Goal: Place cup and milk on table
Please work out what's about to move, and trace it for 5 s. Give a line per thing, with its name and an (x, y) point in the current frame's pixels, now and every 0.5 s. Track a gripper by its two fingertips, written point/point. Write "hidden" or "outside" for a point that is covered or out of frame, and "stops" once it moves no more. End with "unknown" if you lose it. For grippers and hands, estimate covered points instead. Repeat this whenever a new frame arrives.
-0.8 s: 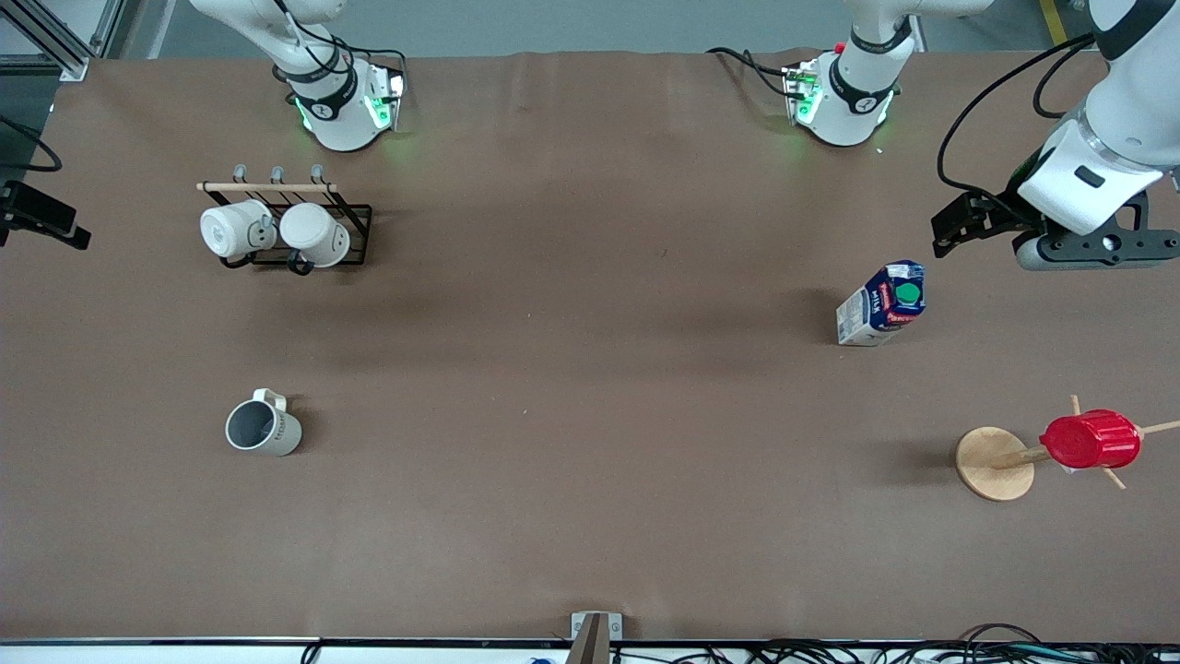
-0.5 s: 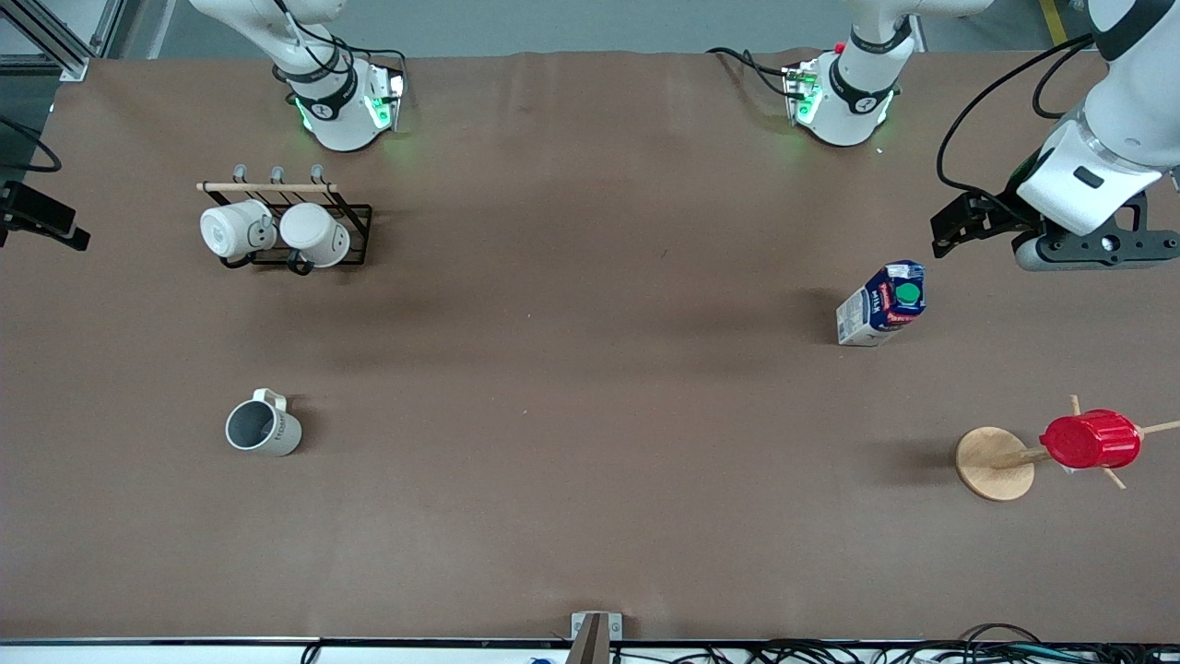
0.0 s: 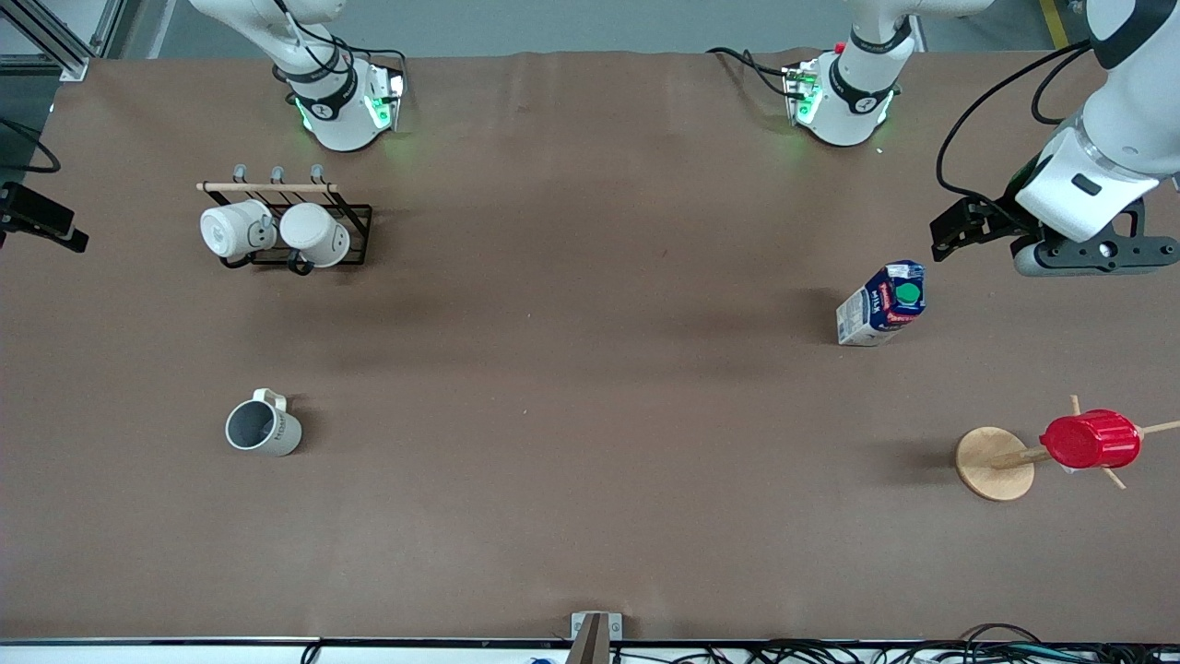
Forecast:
grey mug: (264, 424) (264, 424) (264, 424) (264, 424) (264, 424) (268, 427) (291, 423) (428, 389) (542, 367) (566, 360) (573, 357)
blue and white milk carton: (879, 304) (879, 304) (879, 304) (879, 304) (879, 304) (879, 304) (884, 314) (897, 348) (859, 387) (760, 382) hidden
robot's left gripper: (937, 256)/(1010, 255) (921, 286)/(991, 286) (887, 314)/(947, 313) (874, 307)/(930, 306) (877, 304)/(931, 302) (875, 304)/(928, 302) (887, 312)/(914, 311) (911, 345)/(938, 344) (869, 386)/(897, 389) (756, 376)/(782, 378) (688, 346)/(713, 347)
robot's right gripper: (7, 242)/(83, 245) (66, 316)/(135, 317) (170, 415)/(227, 409) (207, 424)/(258, 418) (228, 429)/(257, 426) (244, 432)/(247, 431) (258, 430)/(261, 430) (398, 399)/(400, 399) (515, 369)/(518, 369) (545, 360)/(547, 360) (551, 357)/(566, 358)

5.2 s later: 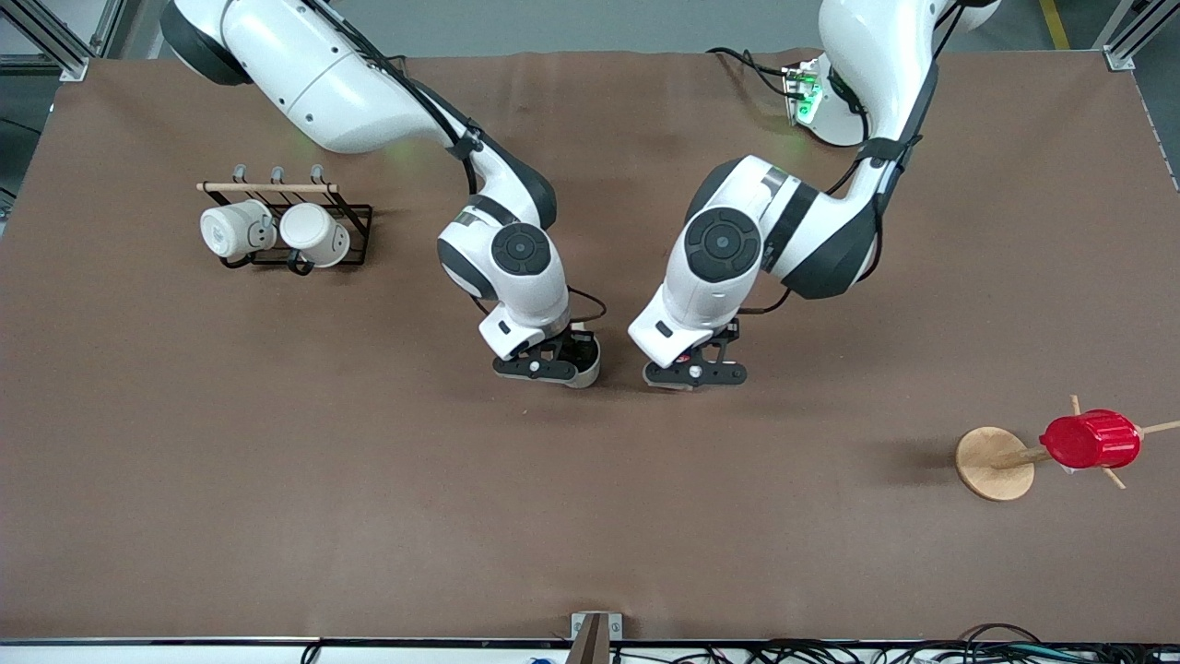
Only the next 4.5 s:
robot's left gripper: (668, 345)/(693, 345) (643, 346)/(668, 347) (632, 343)/(656, 344) (621, 343)/(665, 346) (655, 343)/(717, 344) (776, 306)/(842, 304) (843, 259)/(914, 258) (925, 267)/(999, 268) (931, 262)/(1006, 263) (922, 253)/(996, 255)
robot's right gripper: (542, 357)/(573, 360) (433, 367)/(489, 380) (219, 354)/(287, 370) (6, 265)/(89, 270) outside/(61, 238) outside/(68, 238) outside/(68, 237) outside/(75, 231) stops

